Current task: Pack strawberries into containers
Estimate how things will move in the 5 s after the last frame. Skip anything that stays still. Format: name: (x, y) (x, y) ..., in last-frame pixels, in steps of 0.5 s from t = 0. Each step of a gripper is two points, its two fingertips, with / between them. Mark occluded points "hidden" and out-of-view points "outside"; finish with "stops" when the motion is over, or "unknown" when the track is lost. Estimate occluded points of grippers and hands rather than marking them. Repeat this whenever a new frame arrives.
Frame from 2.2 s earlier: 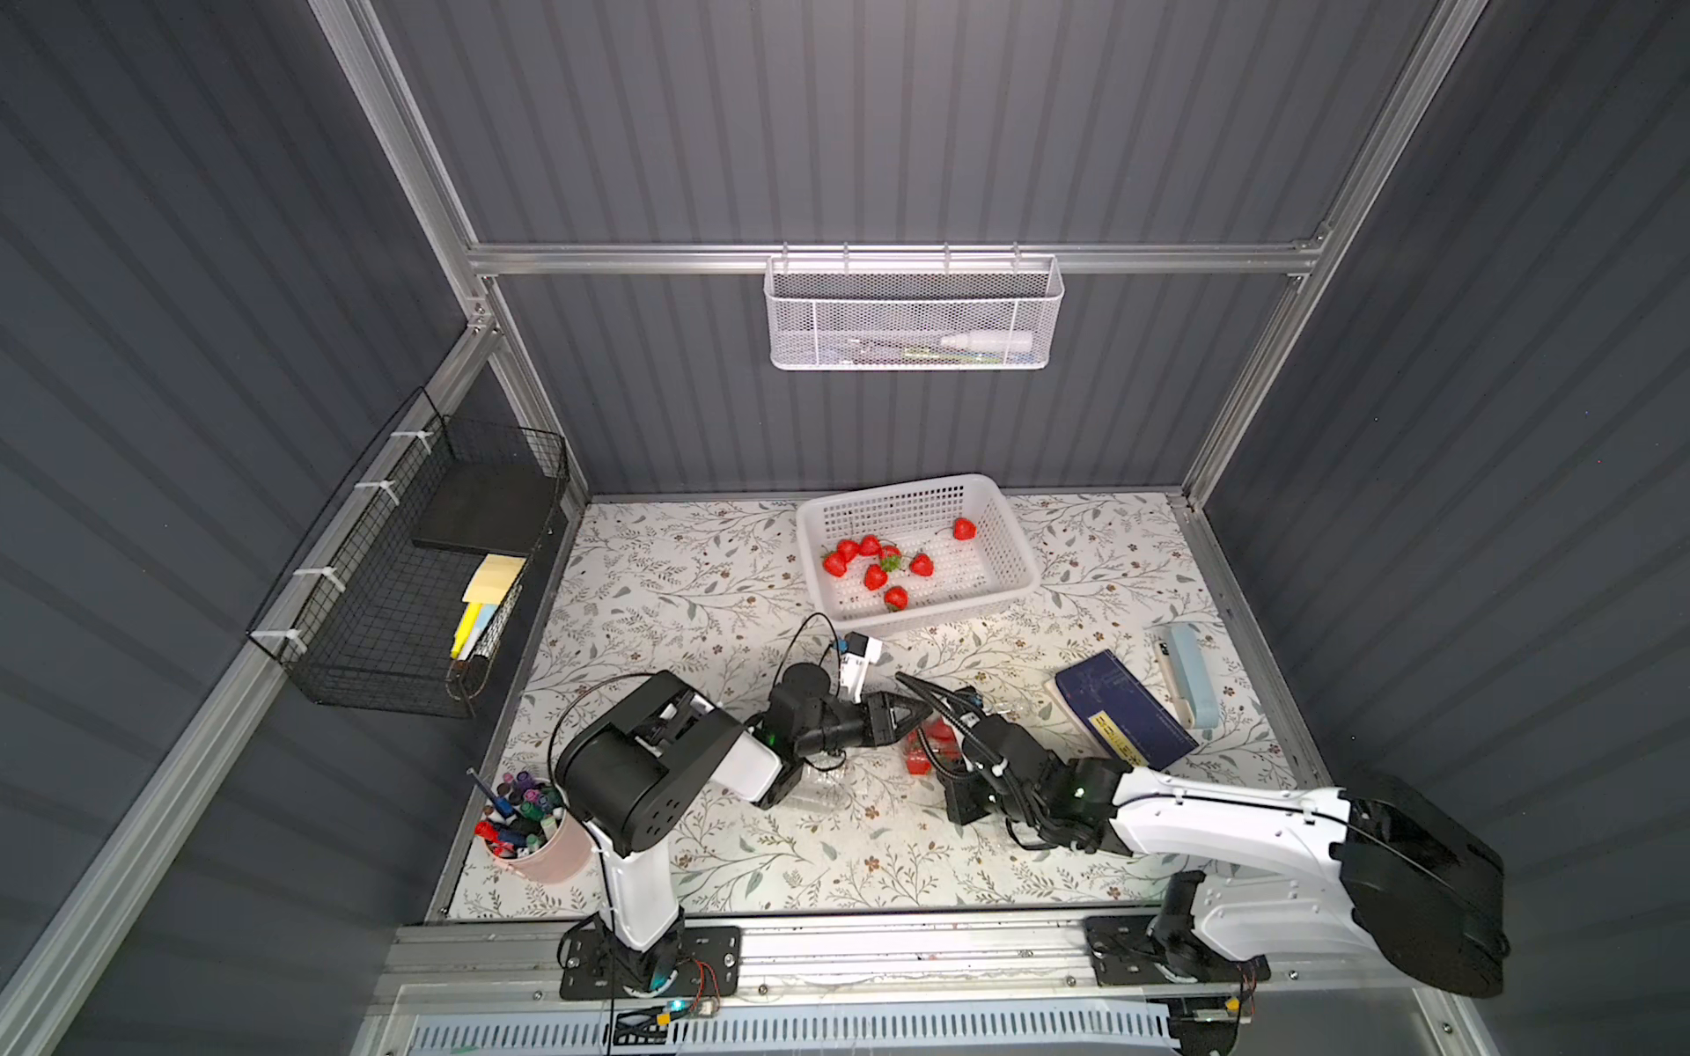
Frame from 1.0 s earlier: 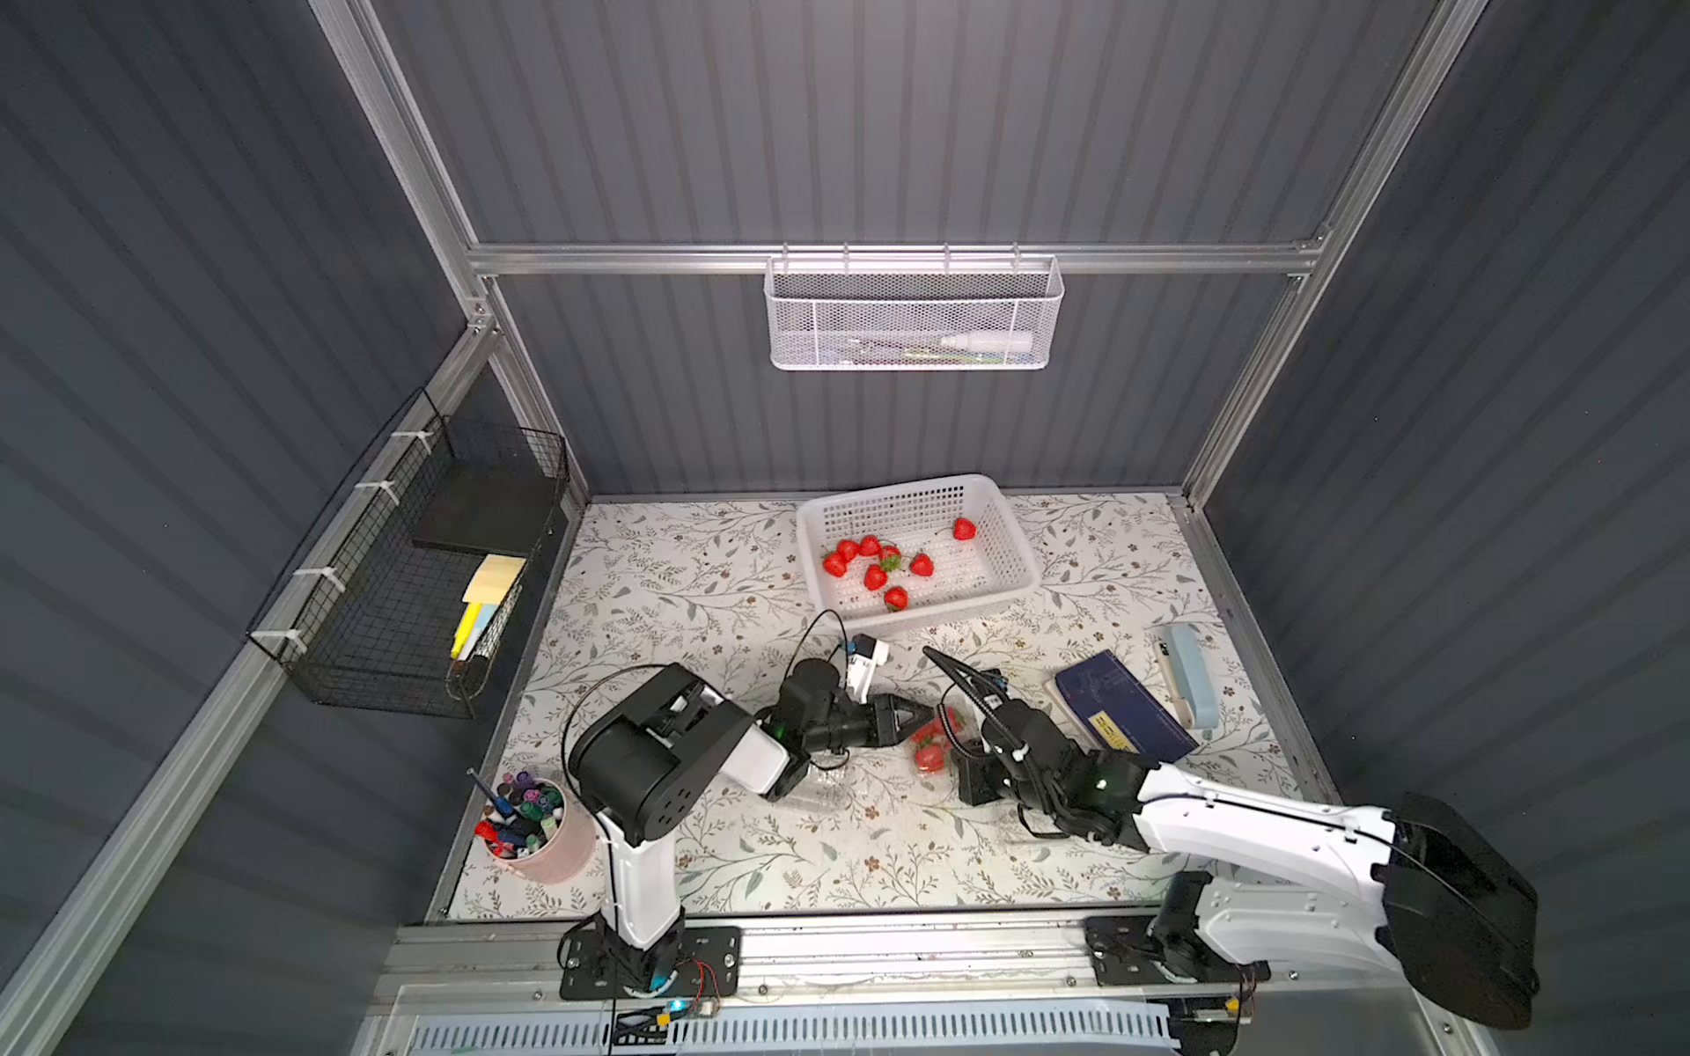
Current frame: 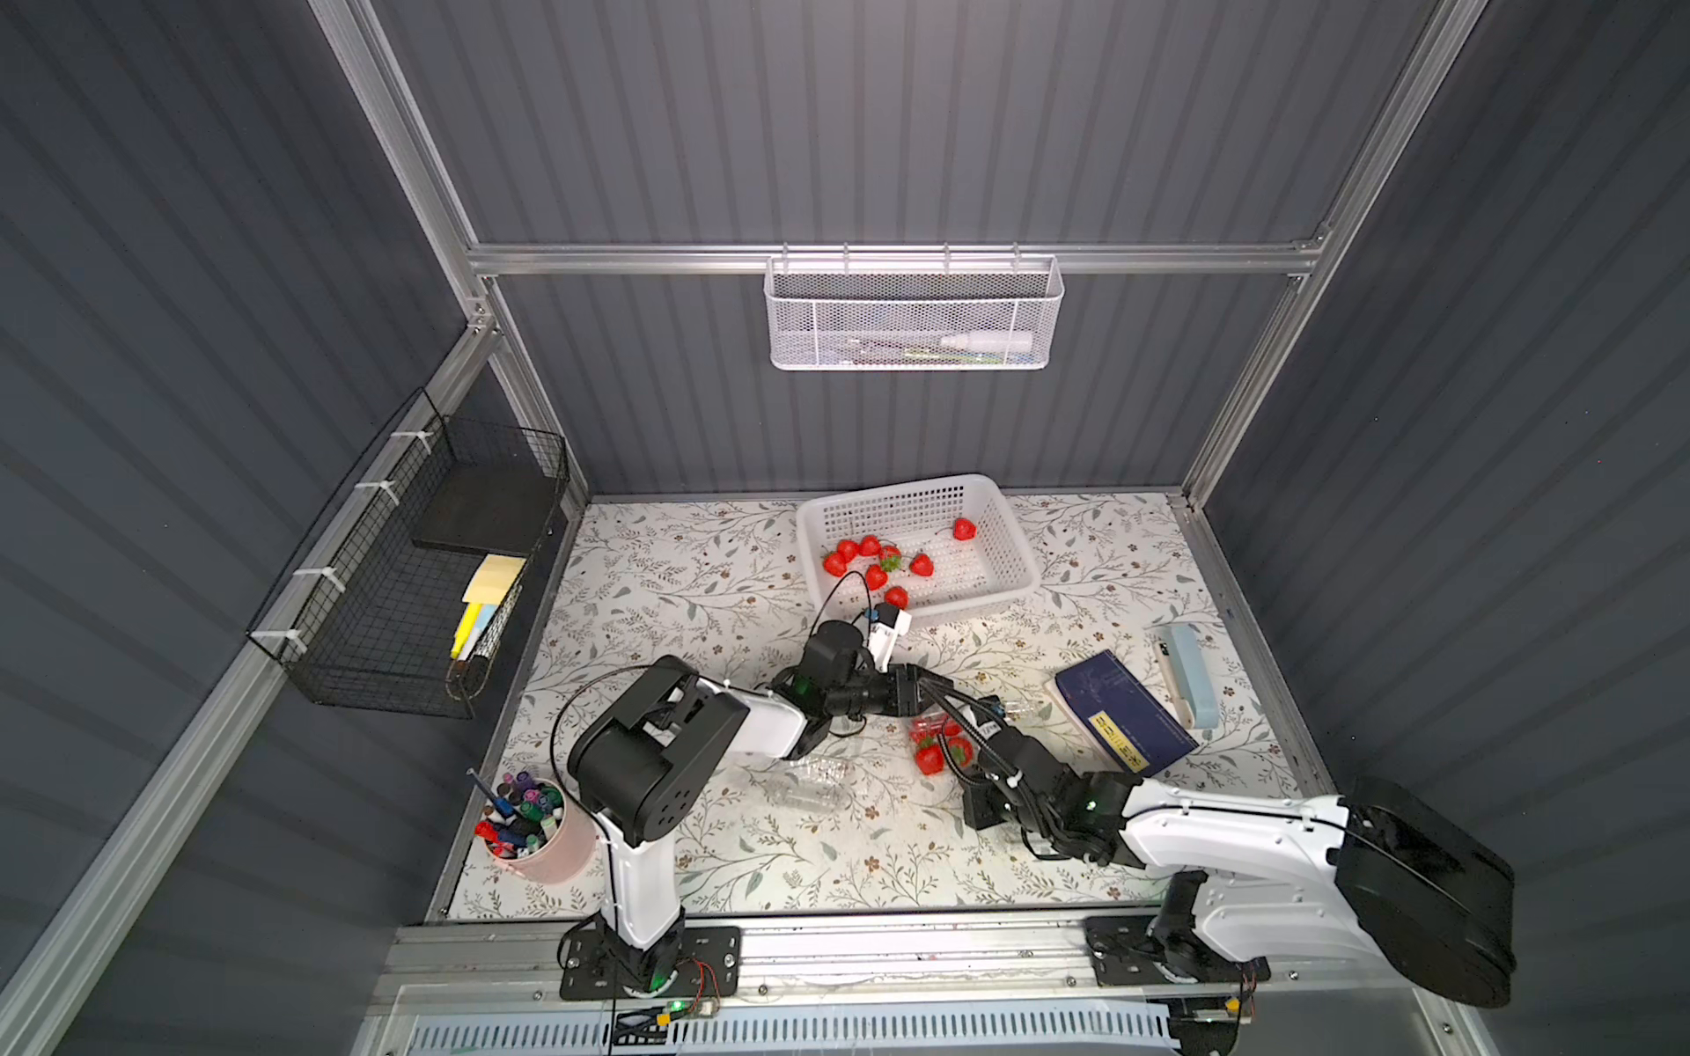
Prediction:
clear clamshell filled with strawberries: (937, 747) (937, 747) (937, 747) (937, 747) (937, 747) (937, 747) (941, 749) (948, 757) (957, 769) stops
left gripper: (951, 684)/(945, 697) (951, 684)/(945, 697) (951, 684)/(945, 697) (952, 682)/(947, 695) (953, 683)/(948, 694) (952, 684)/(946, 696) (951, 685)/(945, 697) (954, 694)/(949, 704) (960, 706)/(955, 716) (972, 716)/(965, 728) (980, 730)/(972, 744)
right gripper: (956, 779)/(969, 758) (957, 777)/(969, 754) (958, 774)/(969, 751) (954, 783)/(966, 761) (944, 786)/(959, 763) (929, 771)/(945, 749) (967, 776)/(979, 753) (997, 782)/(1004, 758) (996, 779)/(1001, 753) (1007, 785)/(1012, 758) (1021, 790)/(1026, 764)

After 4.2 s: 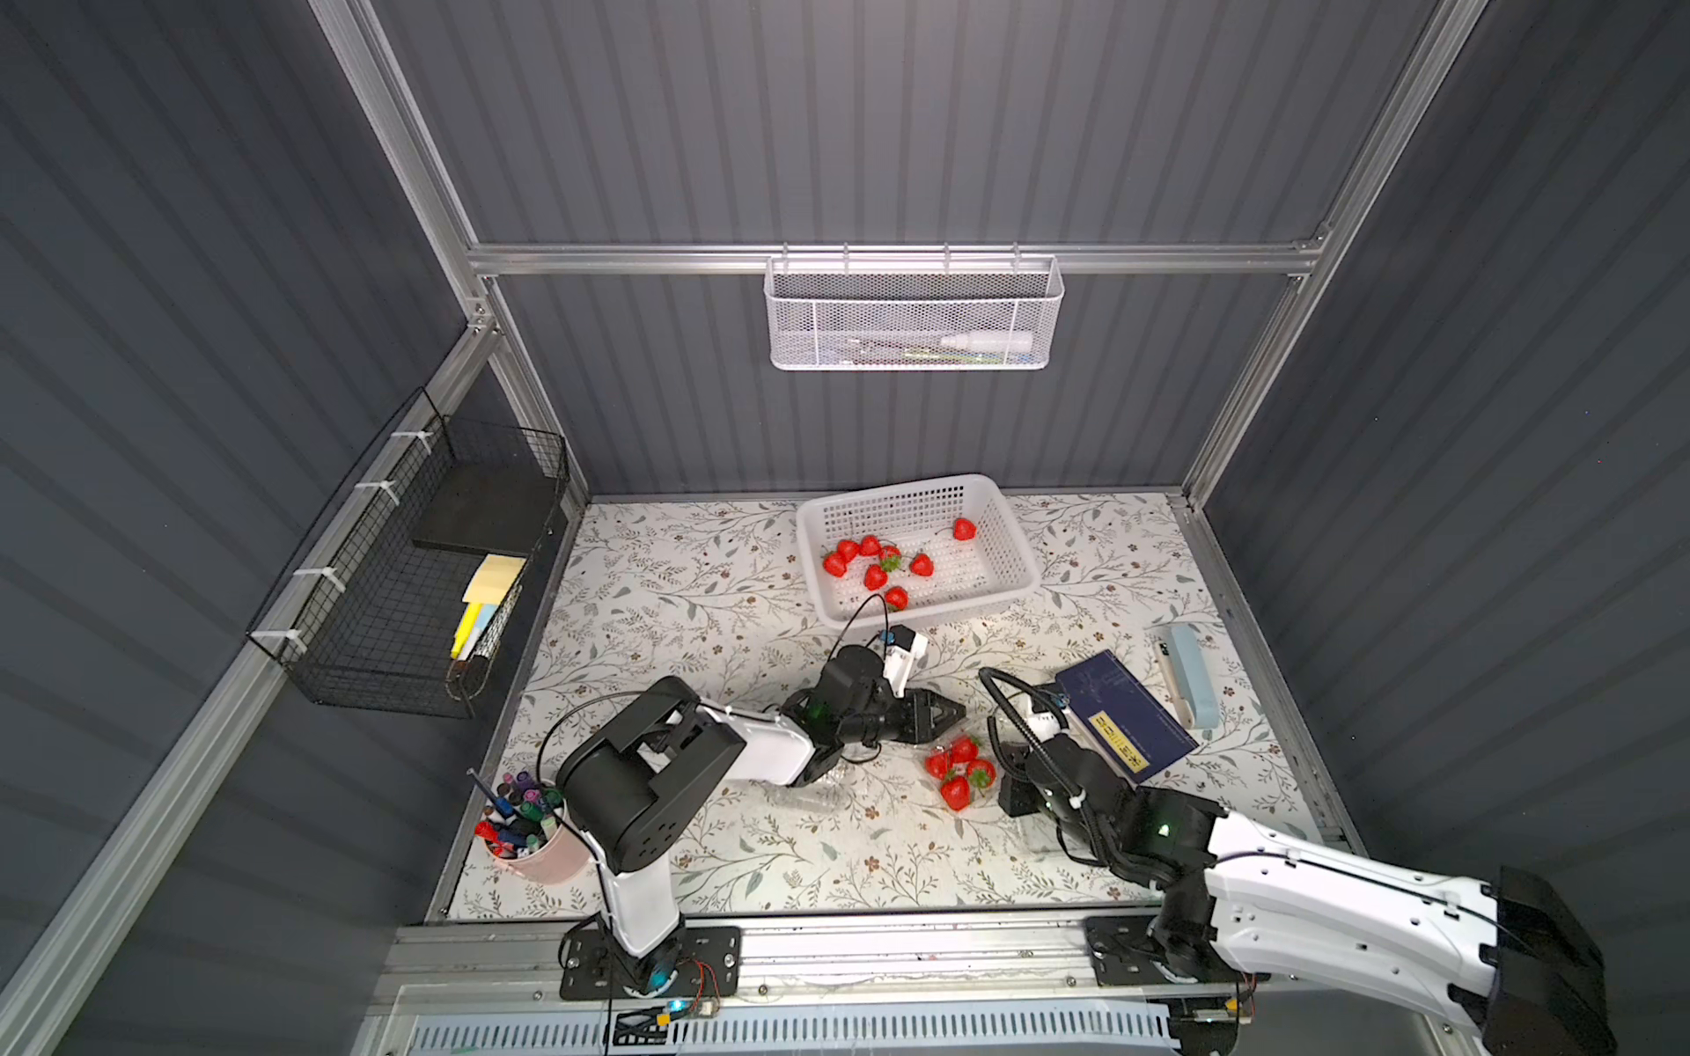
left gripper: (967, 708)/(961, 718) (975, 722)/(968, 734) (983, 736)/(974, 750) (992, 748)/(981, 764) (994, 750)/(985, 766) (980, 736)/(974, 753) (962, 734)/(956, 754) (956, 756)/(949, 781) (974, 794)/(969, 828) (969, 778)/(963, 808) (963, 762)/(958, 789)
right gripper: (998, 781)/(1004, 755) (1012, 787)/(1018, 761) (1026, 793)/(1032, 766) (1029, 796)/(1034, 769) (989, 795)/(994, 770) (971, 796)/(978, 772) (969, 791)/(973, 769) (970, 787)/(970, 766) (973, 789)/(973, 768) (986, 782)/(987, 761) (1000, 776)/(1002, 755)

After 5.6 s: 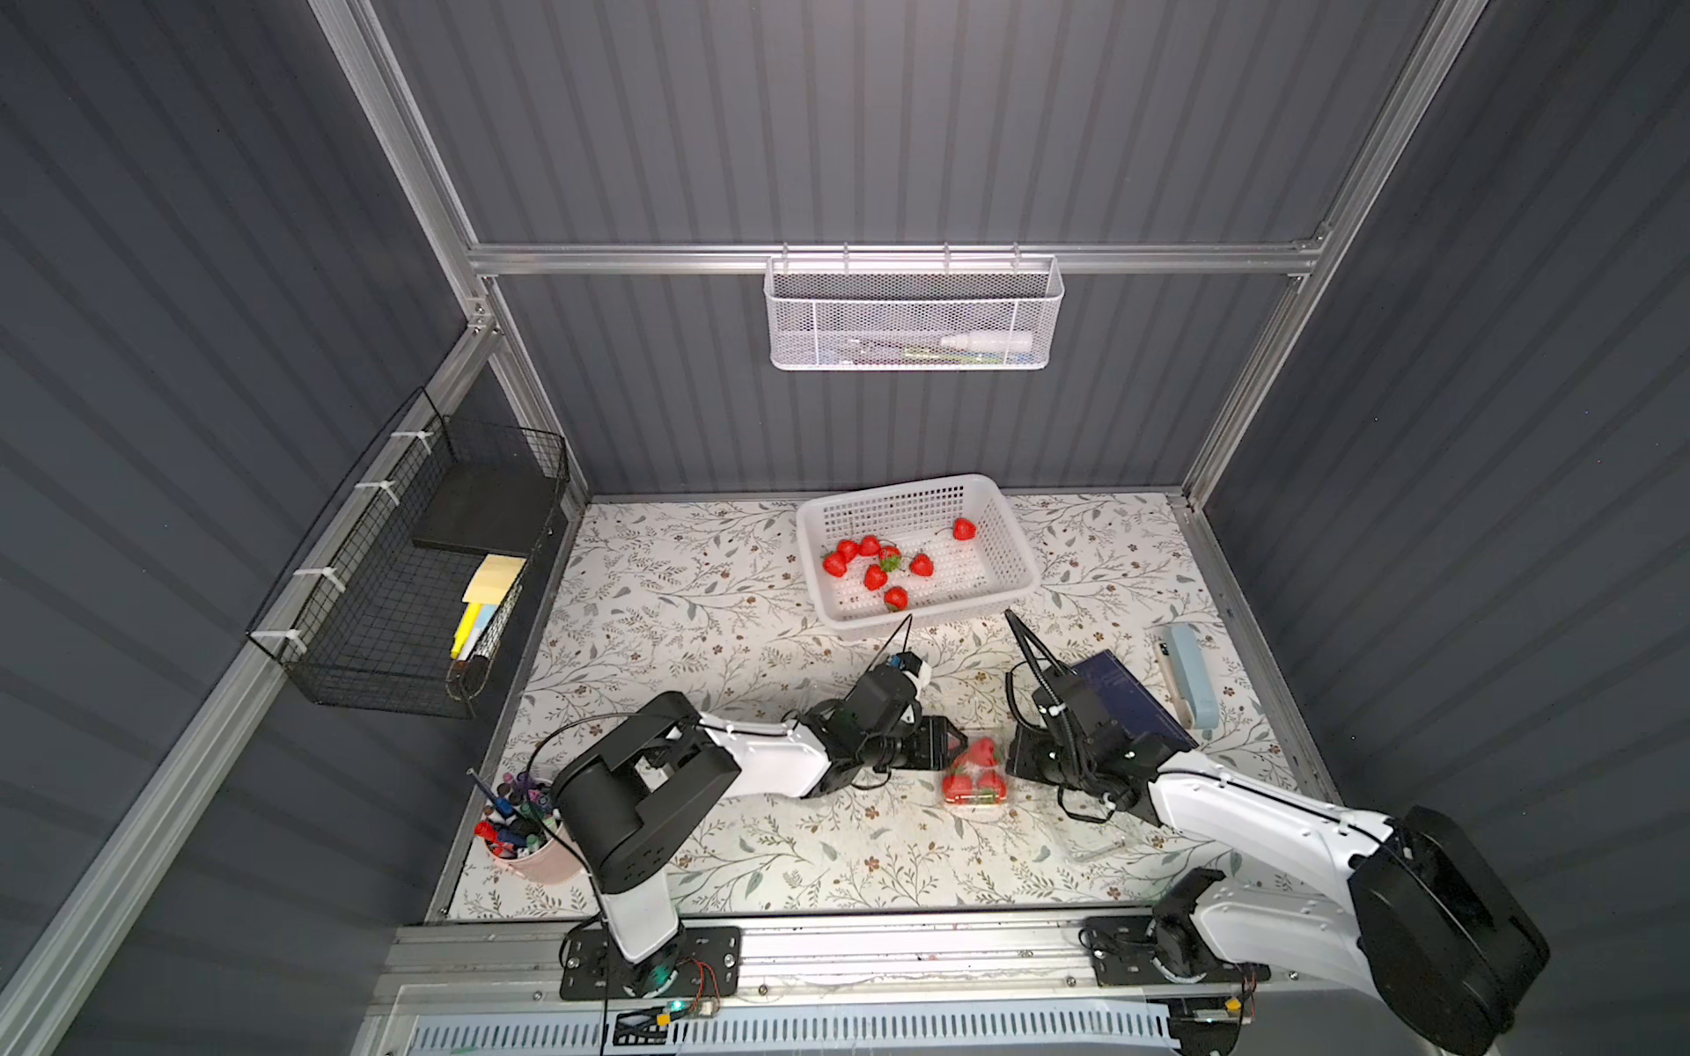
clear clamshell filled with strawberries: (974, 771) (948, 758) (951, 758) (952, 758) (953, 749) (952, 737) stops
left gripper: (967, 737)/(961, 755) (943, 663)/(937, 678) (940, 721)/(932, 742) (942, 759)/(935, 778) (933, 751)/(928, 768) (920, 700)/(914, 717) (916, 713)/(908, 731) (919, 744)/(914, 758) (926, 758)/(919, 769) stops
right gripper: (1006, 768)/(1009, 750) (998, 766)/(1001, 750) (1001, 734)/(1004, 713) (979, 722)/(982, 703) (969, 718)/(971, 699) (976, 725)/(978, 706) (982, 750)/(985, 729) (988, 752)/(990, 731) (961, 744)/(962, 725) (941, 741)/(941, 722) (936, 742)/(937, 723)

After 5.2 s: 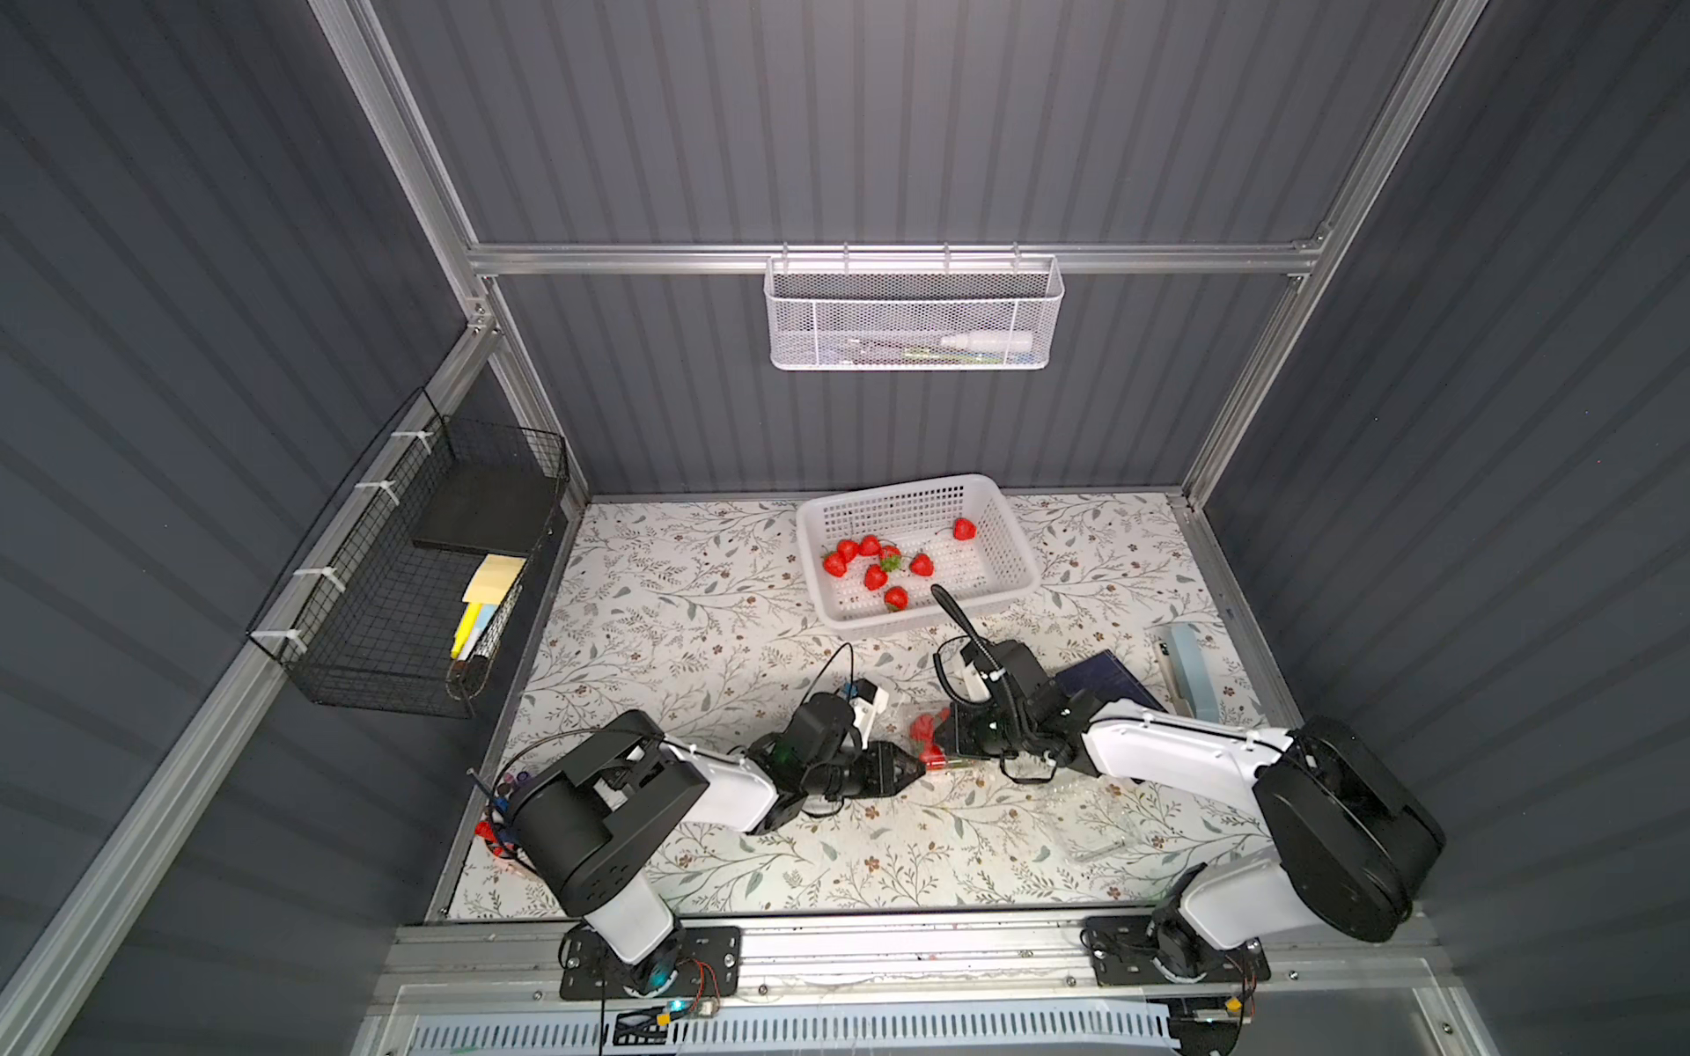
clear clamshell filled with strawberries: (940, 739) (943, 737) (940, 737) (941, 737) (943, 737) (940, 729) (935, 718) (945, 721) (935, 718) (924, 715) (914, 713)
left gripper: (927, 766)/(922, 776) (924, 771)/(919, 781) (935, 752)/(927, 768) (934, 758)/(927, 771) (932, 760)/(927, 774) (943, 758)/(935, 771) (945, 752)/(937, 766) (964, 663)/(956, 678) (951, 666)/(944, 682) (939, 670)/(933, 686) (927, 673)/(922, 689)
right gripper: (935, 742)/(937, 723) (935, 739)/(937, 721) (937, 742)/(937, 723) (936, 741)/(937, 723) (932, 739)/(935, 721) (929, 742)/(932, 723) (932, 739)/(935, 723) (969, 721)/(972, 705) (957, 711)/(955, 693) (944, 701)/(938, 680) (932, 692)/(922, 668)

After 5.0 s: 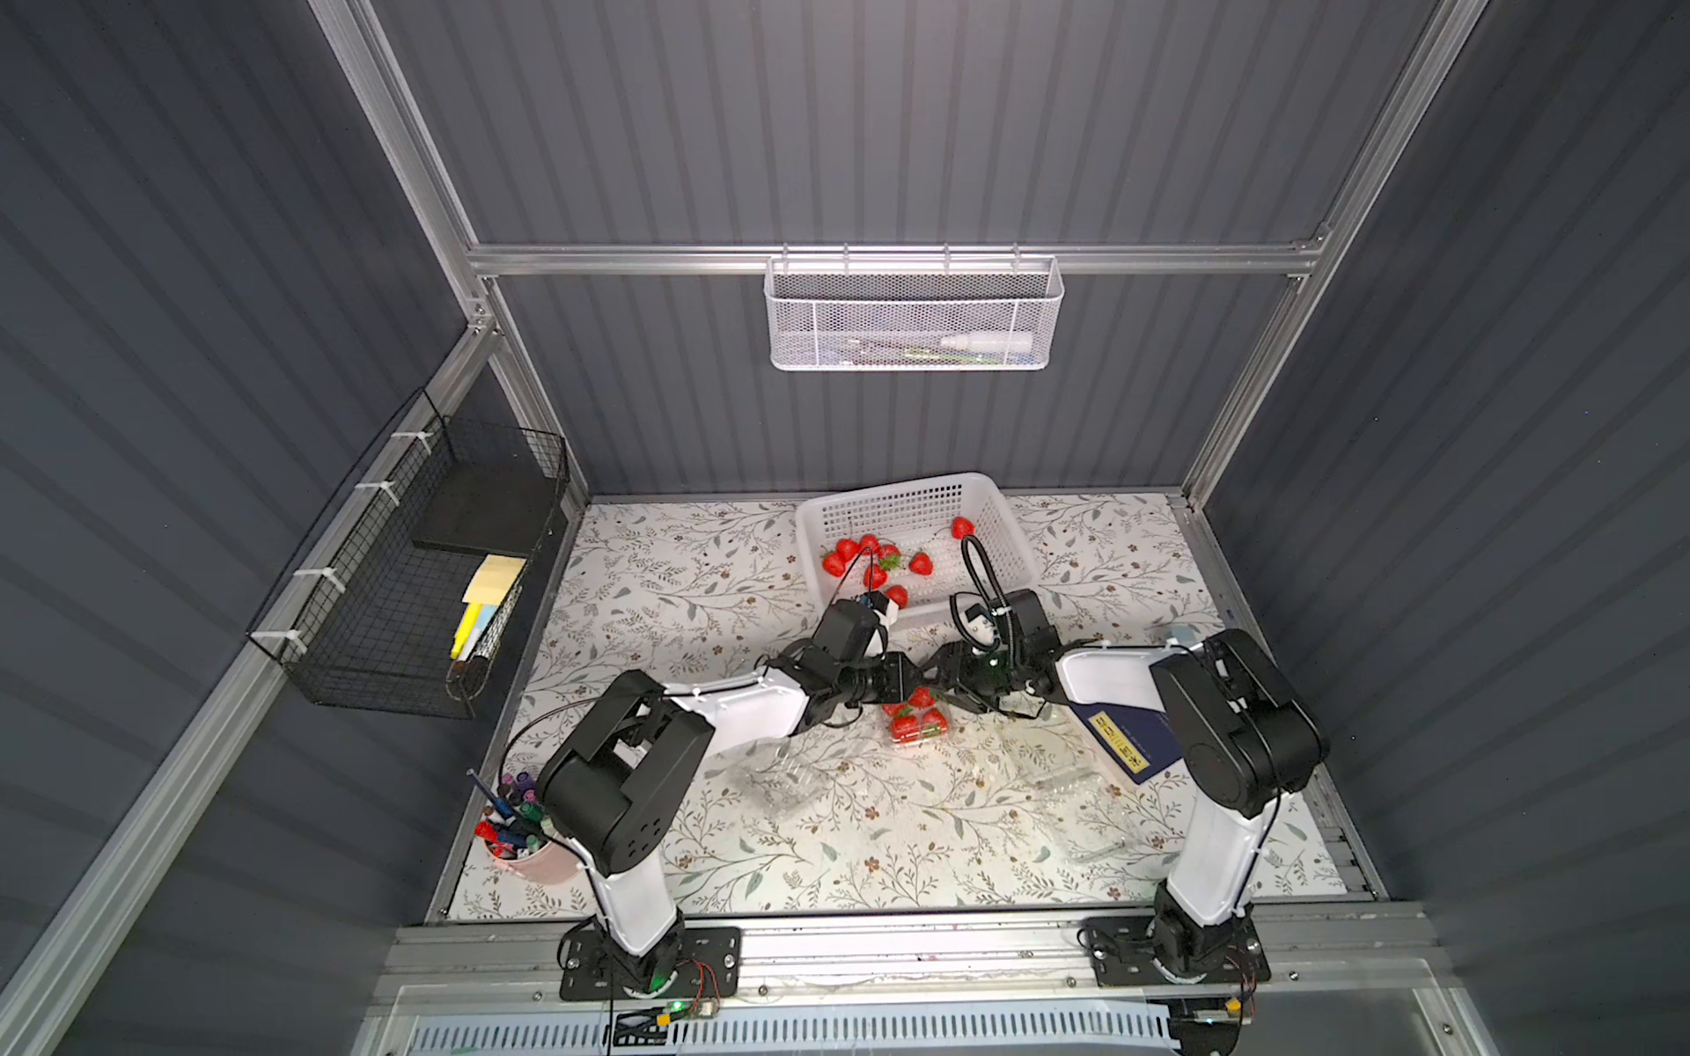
left gripper: (927, 673)/(922, 689) (924, 686)/(919, 702) (922, 700)/(916, 715) (935, 692)/(929, 708) (934, 692)/(928, 709) (934, 692)/(926, 710) (923, 666)/(916, 684) (836, 593)/(837, 620) (818, 577)/(823, 606) (829, 589)/(835, 615) (813, 618)/(819, 644)
right gripper: (932, 692)/(922, 668) (933, 711)/(928, 693) (935, 731)/(935, 718) (935, 726)/(935, 715) (938, 721)/(938, 710) (941, 720)/(941, 706) (945, 695)/(945, 682) (943, 596)/(941, 578) (914, 547)/(911, 530) (908, 576)/(898, 554) (916, 581)/(906, 560)

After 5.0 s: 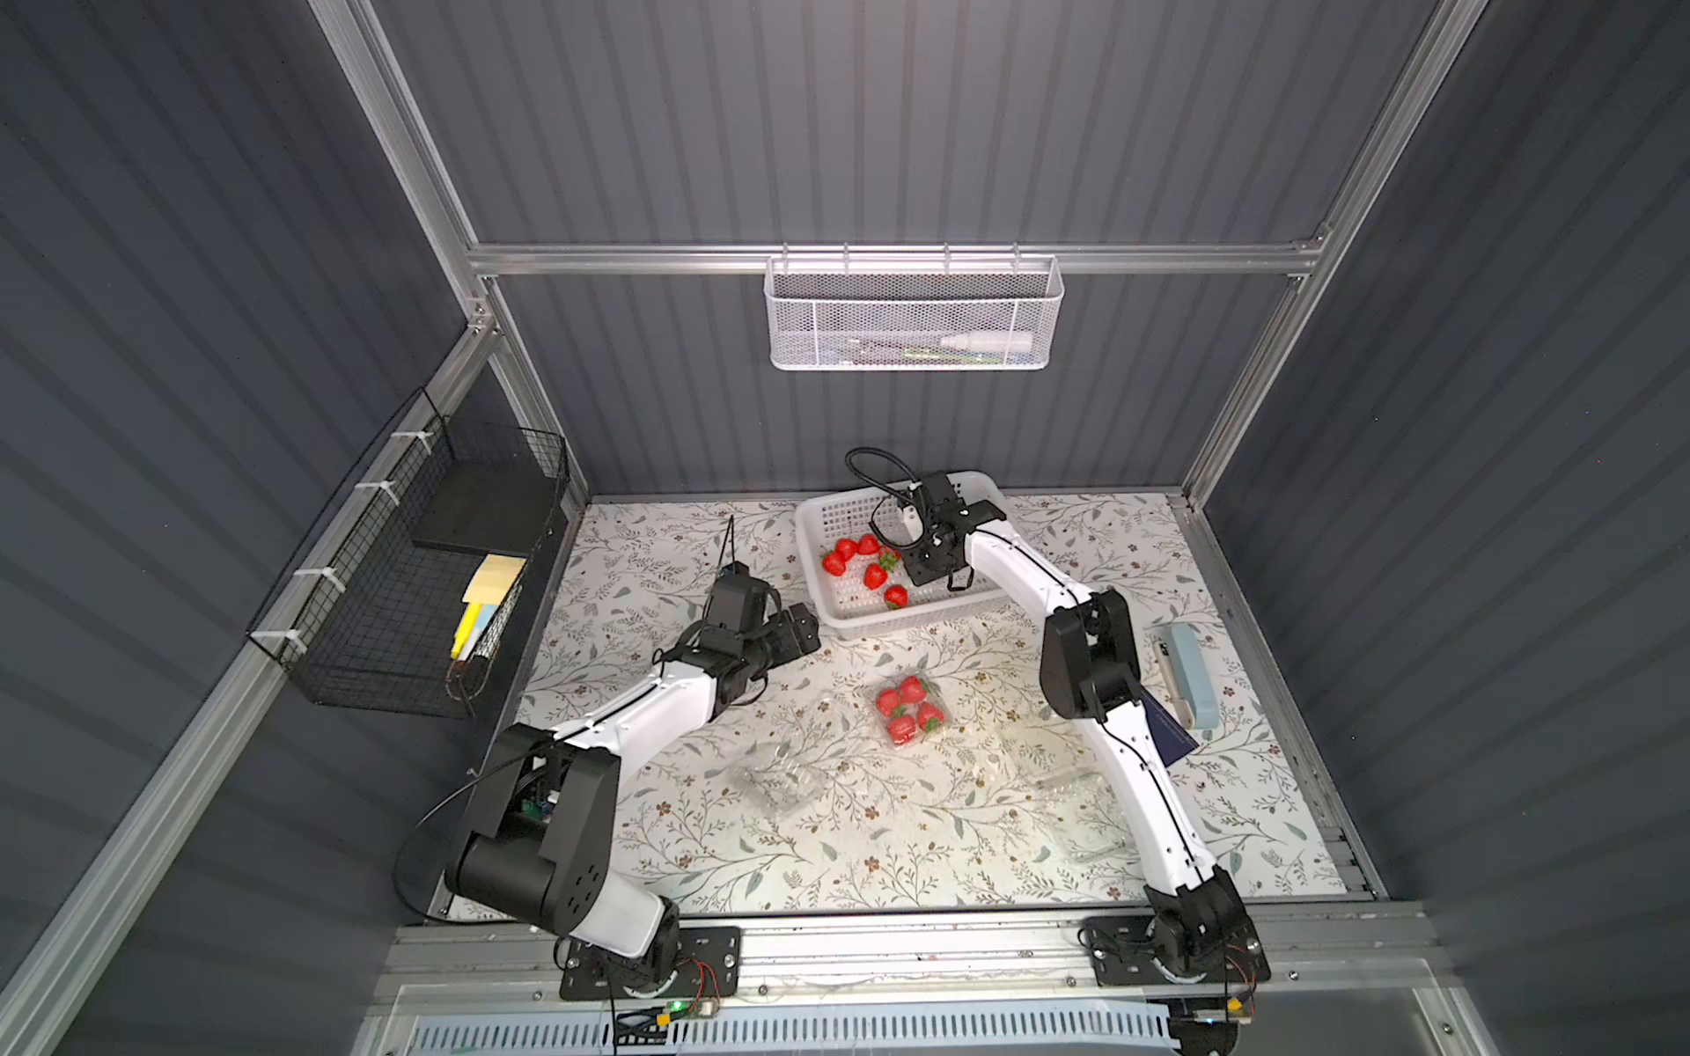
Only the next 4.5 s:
clear plastic clamshell: (782, 784) (782, 784) (782, 784) (782, 784) (782, 784) (782, 784) (783, 784) (795, 780) (816, 760) (816, 747)
red strawberry: hidden hidden hidden (795, 784) (778, 807) (758, 808) hidden hidden hidden (824, 731)
left gripper: (813, 618)/(819, 644) (800, 618)/(805, 647) (764, 608)/(773, 636) (726, 601)/(736, 627) (712, 604)/(725, 630) (705, 606)/(718, 632) (706, 611)/(719, 638) (709, 617)/(724, 644) (715, 614)/(728, 640) (723, 610)/(734, 636)
right gripper: (916, 581)/(906, 560) (922, 570)/(911, 552) (877, 643)/(868, 626) (809, 774)/(796, 758) (780, 823)/(765, 807) (764, 819)/(748, 804) (782, 814)/(763, 800) (801, 810)/(780, 797) (832, 771)/(811, 757) (855, 710)/(832, 689)

